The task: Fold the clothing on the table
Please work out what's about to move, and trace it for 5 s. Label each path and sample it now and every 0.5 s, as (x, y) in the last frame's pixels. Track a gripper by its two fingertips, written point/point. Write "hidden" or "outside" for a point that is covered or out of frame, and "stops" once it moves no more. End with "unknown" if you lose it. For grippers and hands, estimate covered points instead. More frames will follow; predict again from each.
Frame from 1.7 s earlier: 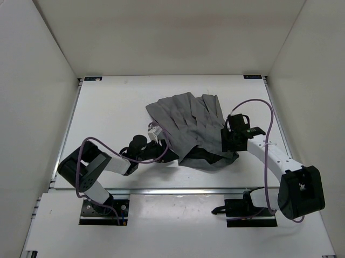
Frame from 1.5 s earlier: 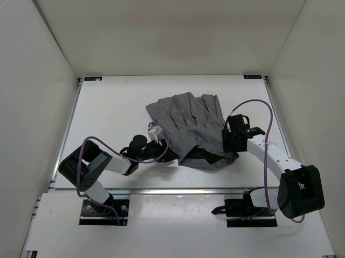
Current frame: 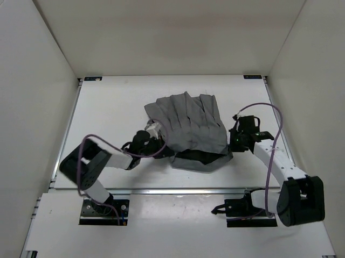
grey pleated skirt: (190, 131) (175, 129) (170, 109) (165, 92) (174, 119) (174, 118) (173, 121) stops
robot's left gripper: (174, 152)/(174, 152) (149, 110)/(149, 110) (143, 63)/(143, 63) (141, 123)/(148, 123) (139, 147)/(148, 145) (146, 144)/(147, 143) (146, 149)/(146, 149) (146, 150)/(146, 150) (146, 151)/(146, 151) (147, 152)/(147, 152) (144, 152)/(152, 150)
robot's right gripper: (229, 149)/(231, 149) (222, 115)/(223, 114) (205, 60)/(206, 59) (204, 124)/(205, 124) (206, 148)/(207, 148) (209, 146)/(210, 147) (211, 150)/(218, 153) (207, 148)/(215, 151) (210, 143)/(218, 145) (204, 152)/(212, 153) (207, 146)/(208, 146)

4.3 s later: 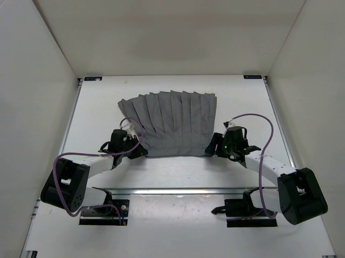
grey pleated skirt: (171, 123) (171, 123) (171, 124) (171, 130) (172, 135) (172, 129) (171, 119) (170, 119) (171, 120) (174, 122) (176, 124)
robot's left gripper: (147, 152)/(147, 152) (145, 152)/(149, 152) (144, 153)/(153, 152) (147, 155)/(147, 155) (146, 166)/(146, 166) (145, 128)/(145, 128) (141, 107)/(146, 102) (133, 116)/(140, 111) (134, 137)/(140, 133) (139, 131)/(139, 131) (159, 142)/(159, 142)
robot's right gripper: (206, 150)/(214, 152) (208, 152)/(209, 152) (205, 144)/(206, 144) (208, 145)/(209, 145) (208, 165)/(209, 166) (210, 129)/(211, 129) (201, 98)/(207, 101) (213, 115)/(221, 119) (207, 131)/(214, 136) (211, 129)/(212, 130) (229, 117)/(230, 117)

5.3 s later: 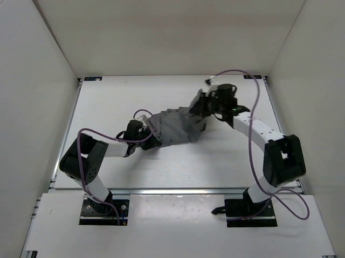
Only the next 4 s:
grey pleated skirt: (177, 125) (168, 129) (164, 131) (161, 131) (159, 131) (158, 131) (161, 129) (171, 126) (171, 126)
robot's left gripper: (160, 144)/(160, 144) (159, 144)/(159, 144) (147, 142)/(148, 141) (134, 132)/(135, 131) (130, 134)/(132, 133) (129, 135)/(131, 134) (127, 135)/(129, 134) (126, 138)/(138, 134) (134, 142)/(147, 142)
robot's right gripper: (190, 111)/(191, 111) (160, 139)/(161, 139) (156, 145)/(159, 143) (162, 144)/(163, 141) (153, 132)/(154, 132) (145, 149)/(145, 148) (142, 127)/(143, 127) (167, 111)/(172, 107) (195, 124)/(197, 122)

